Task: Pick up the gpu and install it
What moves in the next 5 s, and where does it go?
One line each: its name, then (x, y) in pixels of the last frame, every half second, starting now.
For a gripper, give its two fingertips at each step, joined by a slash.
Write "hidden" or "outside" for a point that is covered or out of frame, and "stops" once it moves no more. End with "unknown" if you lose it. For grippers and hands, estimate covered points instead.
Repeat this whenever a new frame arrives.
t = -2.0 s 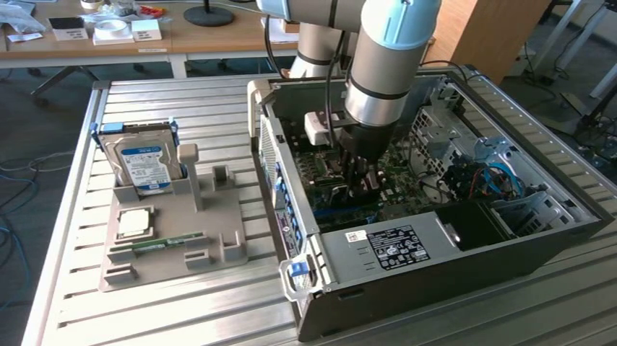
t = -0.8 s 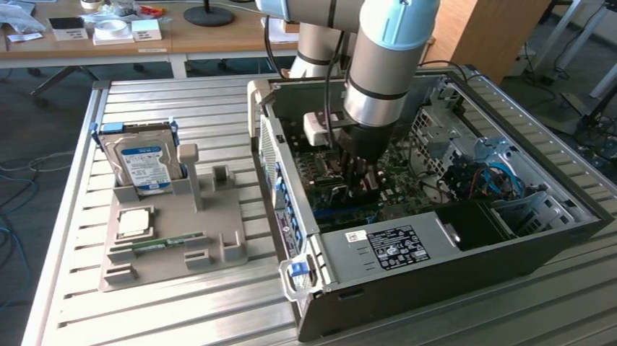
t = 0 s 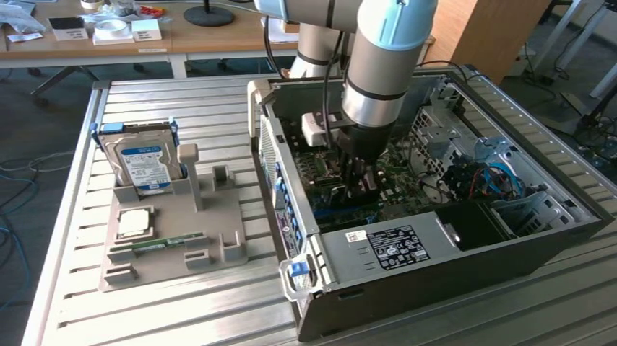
gripper: (345, 193)/(348, 201) (344, 193)/(348, 201) (344, 194)/(348, 201) (344, 194)/(347, 202) (344, 194)/(347, 202) (343, 193)/(347, 203) (343, 191)/(349, 205) (343, 190)/(349, 204) (344, 187)/(350, 201) (345, 183)/(351, 197) (346, 178)/(352, 192)

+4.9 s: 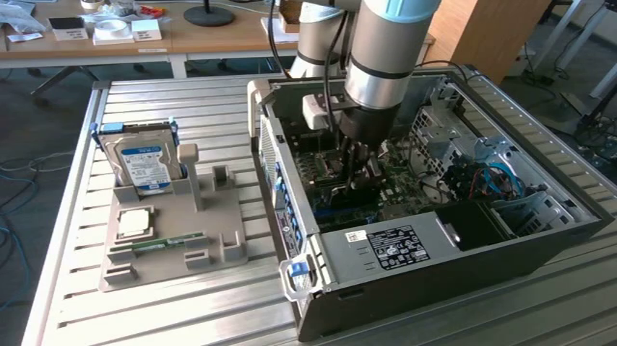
gripper: (346, 179)/(352, 193) (347, 174)/(354, 188) (348, 169)/(355, 183) (350, 165)/(356, 179) (350, 163)/(357, 177) (350, 163)/(357, 177) (350, 163)/(357, 177) (350, 162)/(357, 176) (351, 160)/(358, 174) stops

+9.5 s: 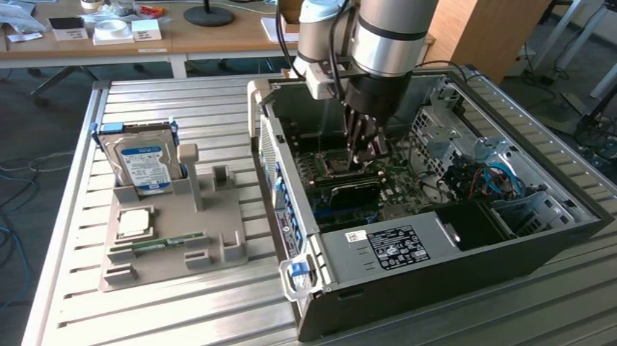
gripper: (354, 168)/(354, 168) (352, 167)/(352, 167) (351, 170)/(351, 170) (350, 172)/(350, 172) (349, 173)/(349, 173) (348, 175)/(348, 175) (347, 177)/(347, 177) stops

